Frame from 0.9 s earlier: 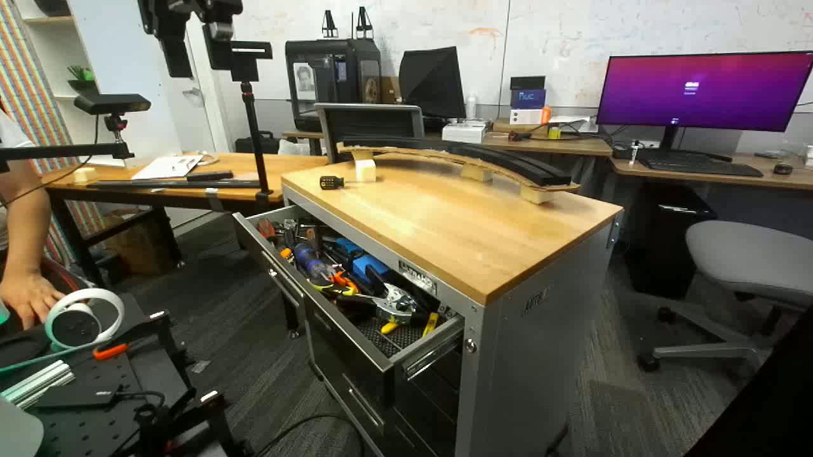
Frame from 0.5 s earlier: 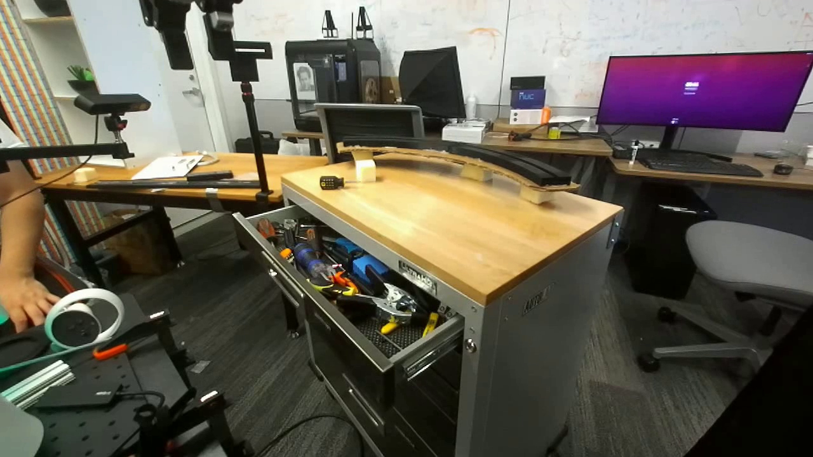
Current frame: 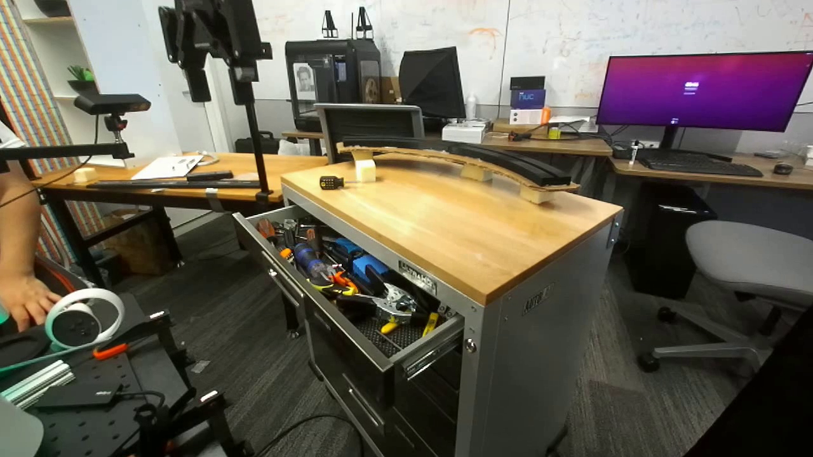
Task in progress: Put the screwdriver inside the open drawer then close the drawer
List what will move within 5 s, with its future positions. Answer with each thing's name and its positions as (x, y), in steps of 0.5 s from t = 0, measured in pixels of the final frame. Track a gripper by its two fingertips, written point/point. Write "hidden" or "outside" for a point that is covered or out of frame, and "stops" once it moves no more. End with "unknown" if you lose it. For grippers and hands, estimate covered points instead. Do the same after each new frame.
stubby black screwdriver: (332, 183) (332, 183) (332, 183) (332, 183) (332, 183) (332, 183) (332, 183) (331, 187) (302, 205) (273, 223) hidden
gripper: (247, 106)/(206, 105) (274, 174)/(237, 164) (294, 178)/(264, 172) (326, 165)/(298, 167) (318, 169)/(292, 172) (338, 167)/(315, 173) (345, 175)/(330, 178) (342, 181)/(333, 181) (318, 192)/(310, 190) (274, 227)/(268, 224) (217, 259)/(200, 250)

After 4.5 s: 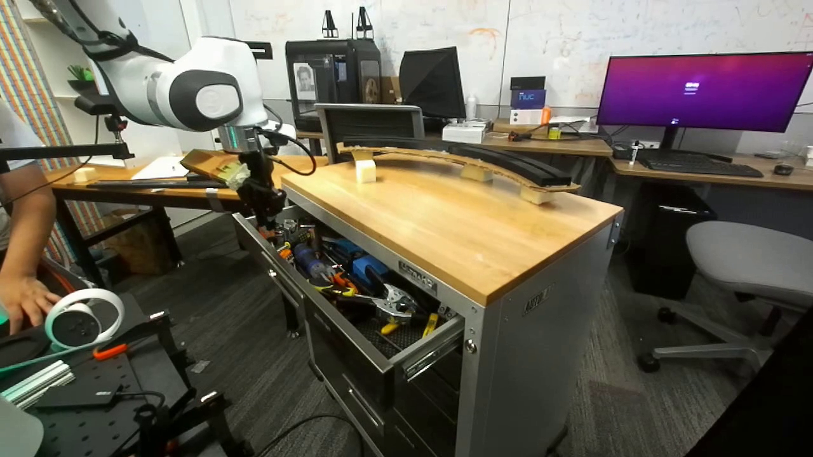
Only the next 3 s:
black tool cabinet drawer: (340, 287) (344, 286) (347, 285) (351, 284) (363, 281) (372, 278) (373, 278)
gripper: (273, 228)/(266, 225) (213, 262)/(197, 253) (239, 277)/(239, 277) (284, 271)/(283, 271) (314, 259)/(313, 258) (329, 252)/(327, 252) (325, 248)/(313, 243)

